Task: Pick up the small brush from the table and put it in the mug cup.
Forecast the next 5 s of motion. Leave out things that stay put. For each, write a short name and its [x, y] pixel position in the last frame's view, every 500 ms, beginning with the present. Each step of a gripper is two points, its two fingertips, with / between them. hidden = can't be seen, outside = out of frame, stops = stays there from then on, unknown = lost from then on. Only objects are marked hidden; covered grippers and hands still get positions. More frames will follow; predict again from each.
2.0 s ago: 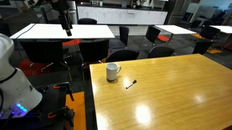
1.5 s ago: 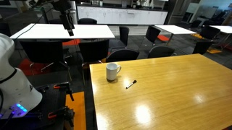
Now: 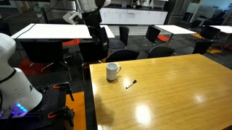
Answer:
gripper: [106, 49]/[98, 45] [118, 51]/[108, 48] [121, 56]/[112, 52] [122, 58]/[112, 54] [125, 63]/[115, 59] [130, 68]/[119, 64] [131, 72]/[119, 67] [129, 76]/[118, 71] [129, 80]/[118, 74] [130, 82]/[120, 76] [131, 82]/[122, 76]

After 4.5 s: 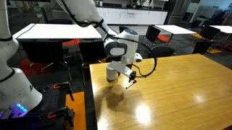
small black and white brush: [132, 84] [132, 84] [132, 84] [132, 84] [132, 84] [132, 84] [132, 84] [132, 85] [132, 85] [132, 84] [133, 79]
gripper: [130, 82]/[120, 76] [131, 82]/[121, 76] [132, 82]/[123, 77] [134, 84]/[125, 78] [135, 86]/[126, 80] [136, 87]/[128, 82] [136, 88]/[129, 83] [134, 87]/[130, 84] [134, 87]/[130, 85] [132, 87]/[131, 86] [132, 84]/[131, 83]

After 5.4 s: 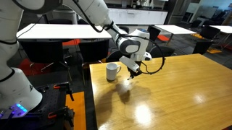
small black and white brush: [133, 76] [133, 71] [132, 66] [130, 64] [129, 66] [126, 67] [125, 68] [124, 68] [123, 68] [123, 67] [126, 65]
gripper: [133, 78]/[132, 77] [133, 73]/[132, 72] [133, 68]/[132, 67] [131, 65]/[129, 64] [129, 67]/[128, 67] [127, 70]/[125, 70] [124, 71]/[122, 71] [124, 71]/[122, 71] [125, 72]/[123, 72] [126, 71]/[124, 71] [127, 67]/[125, 66]

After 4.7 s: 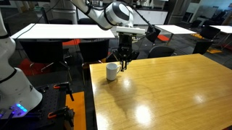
small black and white brush: [123, 67] [128, 63] [130, 61] [129, 60] [127, 58] [125, 57] [123, 56] [121, 56] [119, 57] [117, 59] [116, 60]
gripper: [125, 70]/[123, 69] [130, 64]/[128, 64] [134, 61]/[132, 61] [131, 59]/[129, 59] [126, 57]/[125, 57] [125, 55]/[124, 55] [125, 55]/[123, 55] [122, 55]/[121, 55] [120, 56]/[119, 56] [118, 58]/[117, 58] [118, 59]/[116, 59]

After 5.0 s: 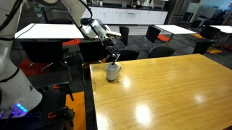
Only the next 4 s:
gripper: [118, 59]/[116, 59] [119, 59]/[114, 59] [122, 56]/[113, 56] [128, 55]/[116, 54] [132, 55]/[117, 55] [135, 56]/[121, 56] [129, 58]/[114, 58] [128, 58]/[113, 57] [127, 58]/[114, 54]

